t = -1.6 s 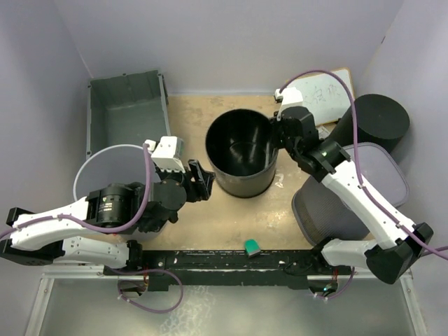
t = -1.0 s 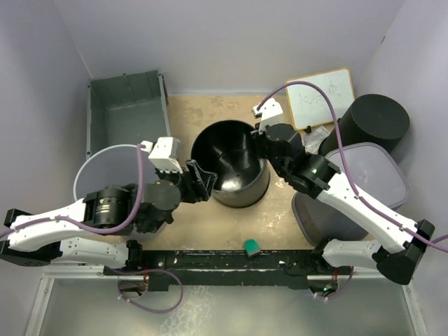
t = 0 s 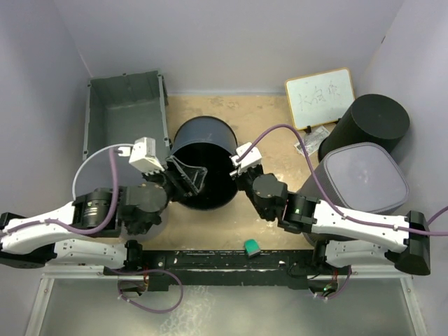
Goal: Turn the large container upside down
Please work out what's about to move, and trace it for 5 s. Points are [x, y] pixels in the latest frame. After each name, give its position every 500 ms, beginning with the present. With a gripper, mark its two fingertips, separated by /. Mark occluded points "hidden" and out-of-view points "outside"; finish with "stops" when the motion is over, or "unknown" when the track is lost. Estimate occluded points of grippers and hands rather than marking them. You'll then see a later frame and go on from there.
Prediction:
dark blue cylindrical bin: [204, 162] [204, 163] [203, 164] [205, 162] [208, 159] [219, 149] [240, 152] [255, 160] stops
robot's left gripper: [191, 172]/[206, 169] [211, 182]/[223, 176] [202, 176]/[212, 165] [201, 170]/[207, 161] [213, 159]/[213, 158] [223, 164]/[224, 163] [246, 183]/[247, 183] [239, 196]/[239, 196] [231, 196]/[232, 197] [225, 195]/[227, 196] [215, 191]/[226, 193]
robot's right gripper: [235, 160]/[235, 160] [238, 171]/[238, 171] [238, 173]/[238, 173] [244, 177]/[244, 177] [244, 184]/[251, 181] [251, 158]/[279, 150] [257, 132]/[285, 128] [274, 131]/[297, 132] [278, 146]/[286, 146] [290, 143]/[290, 143] [286, 141]/[286, 141]

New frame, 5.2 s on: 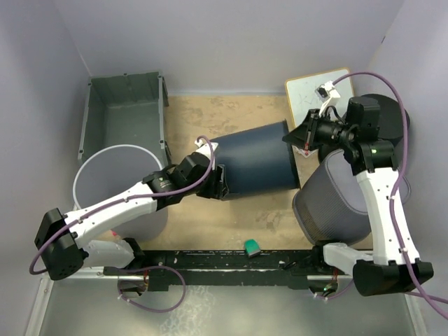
dark blue cylindrical bin: [255, 160] [264, 164] [264, 161] [257, 156] [252, 149] [259, 150] [260, 149] [258, 146] [258, 146] [258, 144] [249, 114]
robot's left gripper: [214, 187]/[227, 190] [215, 179]/[229, 182] [214, 171]/[228, 173] [214, 170]/[227, 171] [212, 174]/[225, 176] [218, 176]/[231, 178] [207, 163]/[224, 163] [179, 154]/[197, 152] [156, 146]/[175, 144] [138, 152]/[157, 149] [126, 161]/[145, 159]
robot's right gripper: [283, 138]/[283, 138] [269, 144]/[279, 141] [285, 139]/[307, 141] [284, 144]/[292, 147] [283, 139]/[283, 139] [272, 137]/[272, 137] [244, 139]/[244, 139] [227, 139]/[241, 133] [247, 185]/[260, 172] [240, 179]/[262, 174] [241, 129]/[265, 129]

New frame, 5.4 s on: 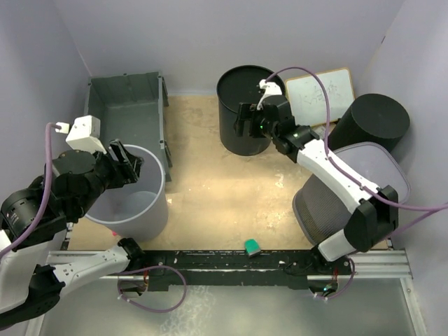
dark blue cylindrical bin: [249, 111] [249, 111] [264, 98] stops
light gray round bucket: [124, 192] [124, 192] [124, 192] [124, 192] [124, 192] [133, 189] [170, 185] [223, 189] [223, 198] stops
robot's left gripper: [122, 161]/[142, 158] [119, 164]/[139, 161] [118, 166]/[138, 163] [125, 170]/[145, 169] [150, 176]/[168, 174] [168, 179]/[170, 179] [192, 164]/[194, 164] [219, 167]/[220, 167] [186, 180]/[191, 178] [171, 180]/[190, 177] [175, 186]/[187, 185]
robot's right gripper: [234, 126]/[258, 125] [210, 155]/[231, 147] [241, 119]/[264, 121] [230, 159]/[253, 153] [253, 164]/[278, 159] [256, 167]/[281, 162] [266, 156]/[293, 152] [271, 152]/[298, 147] [253, 157]/[279, 151] [248, 176]/[272, 174] [251, 193]/[274, 191]

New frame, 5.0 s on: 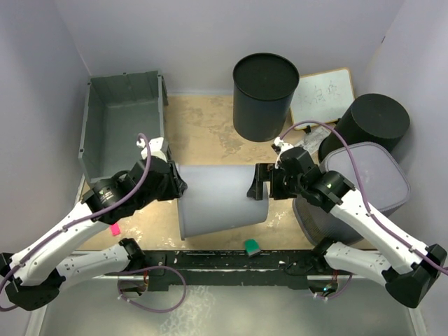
light gray round bucket: [221, 200] [218, 198] [230, 200] [247, 210] [242, 212] [240, 211] [256, 210] [272, 211] [267, 213] stops
robot's left gripper: [177, 186]/[184, 185] [178, 188]/[180, 188] [180, 176]/[181, 175] [203, 187]/[204, 187] [197, 186]/[199, 185] [192, 208]/[195, 208] [213, 223]/[215, 222] [226, 208]/[229, 208] [224, 203]/[227, 202] [220, 226]/[223, 226] [242, 248]/[244, 248]
robot's right gripper: [249, 194]/[272, 192] [250, 196]/[262, 196] [251, 174]/[263, 173] [233, 170]/[241, 165] [235, 175]/[245, 169] [255, 210]/[263, 195] [247, 173]/[264, 164] [248, 162]/[268, 155] [253, 178]/[271, 168] [256, 204]/[268, 191] [252, 193]/[266, 182]

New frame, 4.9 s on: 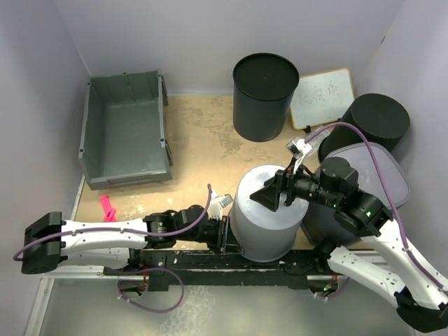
light gray round bucket: [267, 213] [269, 208] [266, 196] [268, 181] [270, 164] [274, 161] [278, 156] stops
large gray rectangular crate: [125, 129] [125, 129] [125, 129] [125, 129] [125, 129] [125, 129] [125, 129] [125, 129] [127, 129] [141, 130] [179, 135]
robot's left gripper: [241, 249]/[244, 250] [249, 234]/[252, 233] [248, 219]/[250, 218] [244, 200]/[247, 199] [240, 169]/[243, 168] [242, 172]/[245, 171] [216, 153]/[221, 152] [147, 137]/[167, 130] [158, 136]/[169, 134] [175, 127]/[177, 127] [191, 131]/[192, 130]
robot's right gripper: [251, 194]/[264, 183] [257, 187]/[271, 180] [278, 186]/[297, 179] [292, 187]/[314, 180] [296, 184]/[319, 177] [292, 180]/[315, 173] [291, 182]/[314, 175] [285, 179]/[307, 171] stops

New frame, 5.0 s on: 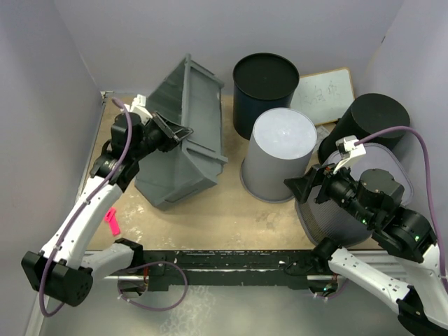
light gray round bucket: [279, 155] [279, 155] [279, 155] [279, 155] [279, 155] [283, 153] [283, 153] [283, 153] [284, 153] [289, 151] [290, 150]
large gray rectangular crate: [182, 136] [196, 138] [208, 141] [199, 144] [196, 155] [204, 176] [204, 176] [204, 176] [204, 173] [206, 167] [209, 163]
robot's left gripper: [190, 131]/[191, 130] [191, 131]/[191, 129] [189, 143]/[190, 134] [169, 135]/[181, 127] [164, 137]/[179, 130] [165, 134]/[180, 128] [202, 158]/[220, 158] [231, 180]/[248, 183] [243, 181]/[245, 181] [231, 163]/[233, 163] [223, 155]/[224, 154]

